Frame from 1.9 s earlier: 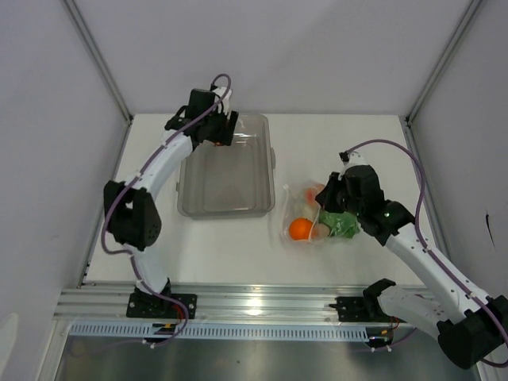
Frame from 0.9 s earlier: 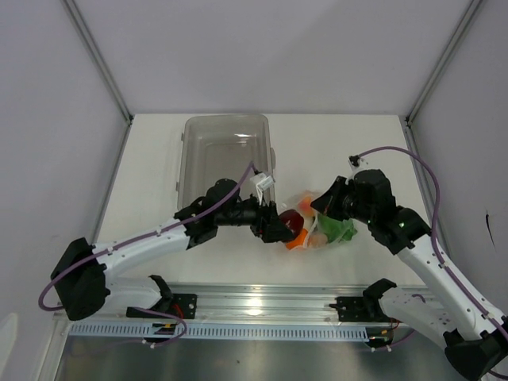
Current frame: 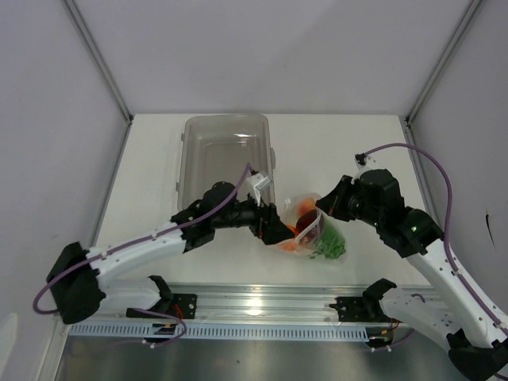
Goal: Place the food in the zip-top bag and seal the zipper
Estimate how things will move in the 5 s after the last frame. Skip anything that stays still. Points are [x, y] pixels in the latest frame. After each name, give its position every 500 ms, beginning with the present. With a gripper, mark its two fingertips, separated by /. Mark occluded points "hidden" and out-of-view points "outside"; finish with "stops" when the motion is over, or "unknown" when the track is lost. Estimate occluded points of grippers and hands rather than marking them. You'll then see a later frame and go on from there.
dark red apple: [309, 224] [313, 229] [320, 231] hidden [354, 249] [336, 231] [326, 223] [330, 224] [334, 226] [332, 232] [331, 232]
clear zip-top bag: [309, 227] [310, 229] [315, 231] [311, 226] [332, 238] [324, 225] [315, 219] [318, 221] [321, 225] [321, 233] [321, 232]
orange: [287, 237] [287, 241] [294, 243] [313, 238] [324, 250] [311, 238] [305, 235] [305, 232] [306, 233] [308, 248] [307, 248]
peach: [308, 209] [307, 213] [313, 214] [311, 213] hidden [330, 208] [321, 202] [325, 202] [328, 203] [317, 212] [317, 211]
green and white lettuce: [324, 237] [323, 239] [327, 240] [298, 237] [339, 253] [325, 238] [316, 220] [324, 225] [332, 231] [328, 236] [327, 235]
brown egg: [306, 246] [306, 250] [312, 253] hidden [341, 269] hidden hidden hidden [321, 244] hidden hidden
robot's left gripper: [281, 218]/[295, 233] [261, 218]/[281, 231] [273, 233]/[281, 238] [311, 214]/[311, 214] [329, 217]/[329, 217] [318, 208]/[318, 208] [310, 215]/[310, 215] [313, 207]/[313, 207] [303, 190]/[308, 194] [271, 221]/[290, 232] [273, 242]/[292, 250]
robot's right gripper: [317, 203]/[317, 203] [319, 205]/[319, 205] [324, 209]/[324, 209] [336, 212]/[336, 212] [341, 218]/[341, 218] [346, 214]/[346, 214] [337, 215]/[337, 215] [335, 218]/[335, 218] [344, 202]/[344, 202] [336, 212]/[336, 212] [334, 211]/[334, 211]

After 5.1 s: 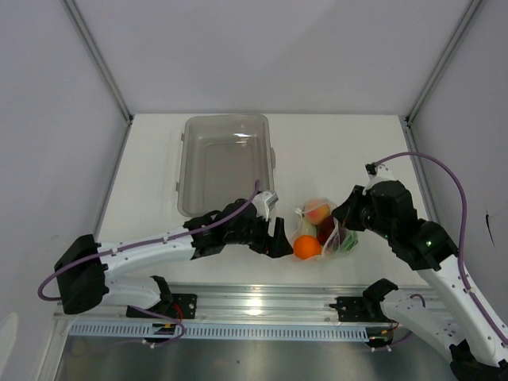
dark red apple: [331, 232] [333, 231] [326, 242] [320, 248] [319, 246] [309, 246] [322, 242] [325, 249] [321, 259] stops
clear zip-top bag: [321, 232] [324, 231] [316, 240] [311, 246] [308, 239] [297, 242] [312, 234] [314, 243] [308, 255] [309, 253] [310, 251]
orange: [307, 248] [311, 248] [303, 254] [297, 260] [297, 254] [298, 255] [307, 253] [304, 259] [295, 269] stops
peach: [317, 211] [319, 211] [316, 218] [313, 222] [313, 220] [308, 226] [324, 216] [322, 222] [312, 233] stops
green and white lettuce: [327, 235] [328, 235] [321, 248] [318, 257] [310, 252] [287, 250] [308, 235] [317, 247] [316, 264] stops
robot's left gripper: [274, 242]/[292, 250] [297, 245]/[297, 245] [313, 207]/[313, 207] [301, 239]/[301, 239] [297, 228]/[297, 228] [300, 222]/[300, 222] [302, 211]/[302, 211] [313, 209]/[313, 209] [299, 229]/[301, 230] [262, 224]/[277, 235] [268, 243]/[282, 250]
robot's right gripper: [334, 211]/[334, 211] [335, 212]/[335, 212] [325, 226]/[325, 226] [307, 230]/[307, 230] [306, 225]/[306, 225] [319, 228]/[319, 228] [325, 213]/[325, 213] [329, 214]/[329, 214] [322, 234]/[322, 234] [321, 231]/[321, 231] [319, 230]/[319, 230]

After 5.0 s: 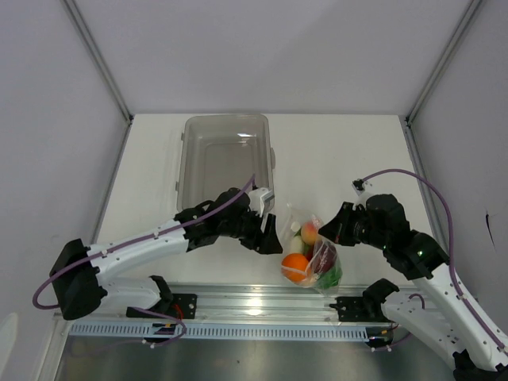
dark red apple: [321, 257] [320, 250] [295, 237] [291, 233] [291, 233] [291, 233] [291, 234] [292, 235] [291, 236] [288, 236] [286, 238]
clear zip-top bag: [310, 251] [308, 245] [285, 226] stops
orange: [295, 268] [294, 260] [269, 233] [264, 229] [265, 229] [265, 229] [265, 225] [267, 224] [267, 224] [264, 223] [262, 224]
peach: [312, 233] [311, 227] hidden [301, 217] [300, 215] [301, 212] [307, 215] [308, 216] [310, 218] [310, 220] [311, 225]
green and white lettuce: [316, 264] [314, 257] [290, 240] [286, 237] [286, 236] stops
brown egg: [307, 279] [305, 273] [274, 248] [268, 244] [268, 244] [268, 244] [268, 240] [269, 240] [270, 240] hidden hidden
robot's left gripper: [268, 243]/[282, 250] [287, 232]/[287, 232] [276, 202]/[276, 202] [280, 204]/[280, 204] [280, 208]/[280, 208] [279, 204]/[279, 204] [291, 193]/[291, 193] [294, 194]/[294, 194] [296, 190]/[296, 190] [294, 189]/[297, 192] [288, 185]/[299, 204]
robot's right gripper: [319, 230]/[319, 230] [311, 224]/[311, 224] [286, 219]/[286, 219] [278, 209]/[278, 209] [275, 208]/[288, 207] [301, 184]/[318, 184] [313, 180]/[327, 181] [304, 186]/[313, 184] [302, 190]/[307, 187] [298, 194]/[298, 194] [301, 198]/[301, 198]

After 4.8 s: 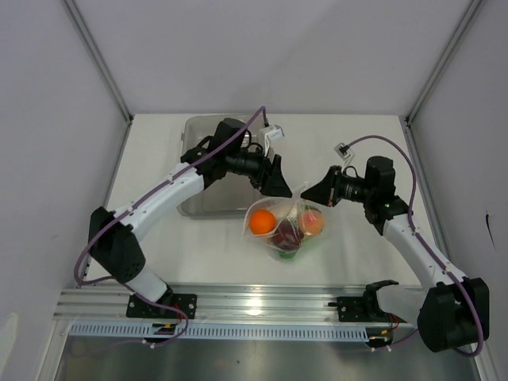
dark red apple: [286, 237] [286, 240] [286, 244] [287, 246] [287, 248] [284, 254] [284, 261] [282, 263] stops
clear zip-top bag: [285, 224] [284, 230] [284, 235] [286, 235] [288, 237] [287, 243] [288, 251] [284, 255] stops
orange: [262, 222] [262, 227] [262, 232] [262, 235] [262, 239] [261, 241] [260, 245] stops
peach: [311, 222] [312, 231] [312, 237] [312, 237] [312, 239] [311, 247] [310, 256] stops
green and white lettuce: [287, 231] [289, 236] [291, 240] [293, 239] [295, 238] [294, 245] [294, 253] stops
robot's left gripper: [283, 185]/[292, 195] [285, 194]/[299, 216] [289, 198]/[302, 223] [285, 217]/[292, 231] [289, 228]/[289, 228] [286, 229]/[287, 233] [294, 210]/[297, 224] [301, 210]/[305, 229] [298, 208]/[304, 225] [300, 215]/[303, 223] [298, 224]/[298, 224]
robot's right gripper: [301, 194]/[301, 194] [300, 207]/[300, 207] [301, 211]/[301, 211] [301, 211]/[301, 211] [302, 216]/[304, 215] [300, 226]/[300, 226] [295, 235]/[295, 235] stops

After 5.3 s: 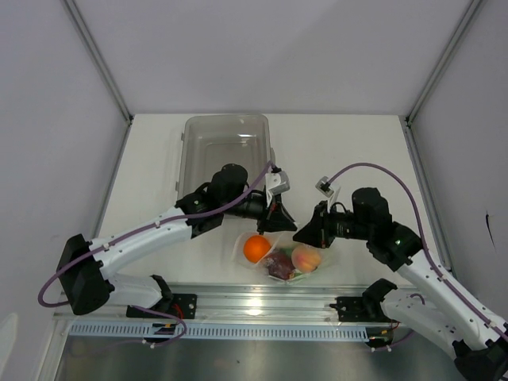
dark red apple: [279, 264] [279, 265] [290, 260] [297, 258] [289, 263] [283, 268] [282, 268] [283, 269] [278, 272] [274, 274] [284, 265]
clear zip-top bag: [282, 256] [282, 256] [298, 251] [301, 248] [290, 249] [283, 254] [281, 259] [280, 261] [280, 262] [280, 264] [292, 259]
orange: [256, 248] [256, 249] [268, 245] [271, 246] [263, 258] [257, 265] [256, 266] [256, 267] [253, 268] [251, 263] [264, 250]
peach: [306, 258] [305, 259] [316, 254] [322, 249] [313, 247] [306, 249] [304, 250] [305, 251] [304, 258] [303, 267] [315, 261]
green and white lettuce: [291, 256] [291, 257] [302, 253] [306, 250] [294, 251] [285, 256] [284, 259] [283, 260] [283, 261] [282, 263] [286, 266]
robot's left gripper: [297, 227]/[297, 227] [297, 230]/[297, 230] [296, 227]/[296, 227] [283, 236]/[283, 236] [264, 249]/[264, 249] [253, 258]/[253, 258] [255, 255]/[255, 255] [257, 258]/[257, 258] [258, 257]/[258, 257] [256, 255]/[256, 255] [243, 243]/[243, 243]
robot's right gripper: [293, 237]/[294, 236] [289, 238]/[289, 238] [302, 225]/[302, 225] [312, 217]/[312, 217] [321, 209]/[321, 209] [323, 202]/[323, 202] [287, 223]/[295, 208] [265, 250]/[267, 235] [263, 255]/[264, 245] [264, 256]/[264, 256] [279, 242]/[279, 242]

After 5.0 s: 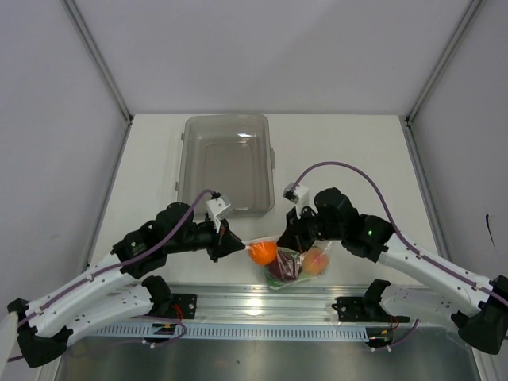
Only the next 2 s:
dark red apple: [283, 265] [288, 259] [314, 218] [333, 198] [348, 189]
clear zip-top bag: [291, 260] [301, 253] [323, 221] [336, 207] [345, 201]
orange: [263, 252] [274, 236] [320, 194] [333, 182] hidden
peach: [314, 261] [318, 264] [328, 243] [352, 216] [360, 208]
green and white lettuce: [286, 267] [292, 260] [310, 240] [324, 222] [332, 208]
robot's left gripper: [244, 244]/[244, 244] [231, 232]/[247, 253] [233, 235]/[248, 256] [233, 241]/[246, 259] [233, 244]/[246, 260]
robot's right gripper: [278, 242]/[278, 242] [290, 234]/[290, 234] [332, 202]/[332, 202] [365, 178]/[365, 178] [360, 161]/[385, 174]

